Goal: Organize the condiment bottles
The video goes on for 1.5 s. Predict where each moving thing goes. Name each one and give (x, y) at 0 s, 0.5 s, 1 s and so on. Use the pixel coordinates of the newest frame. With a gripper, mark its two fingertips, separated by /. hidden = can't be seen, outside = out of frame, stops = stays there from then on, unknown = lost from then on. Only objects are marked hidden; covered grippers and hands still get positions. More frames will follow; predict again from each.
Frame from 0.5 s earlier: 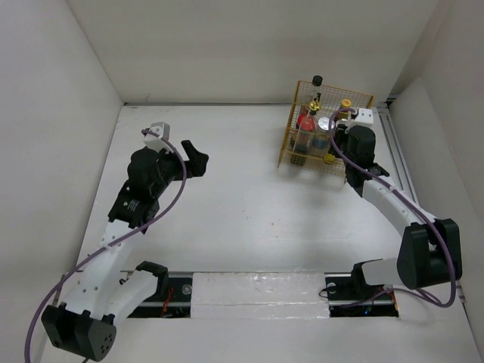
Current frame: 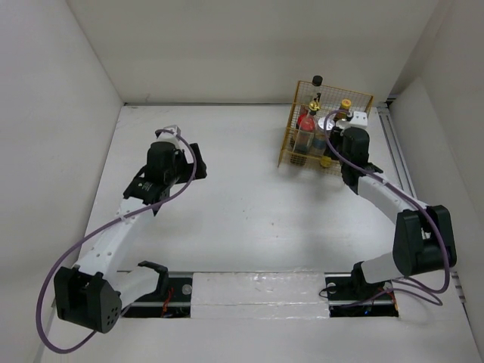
robot's left gripper: (177, 169)/(204, 165) (177, 162)/(204, 157) (172, 152)/(199, 149) (168, 153)/(195, 151)
robot's right gripper: (328, 142)/(339, 144) (328, 130)/(353, 134) (276, 146)/(299, 135) (238, 224)/(253, 206)

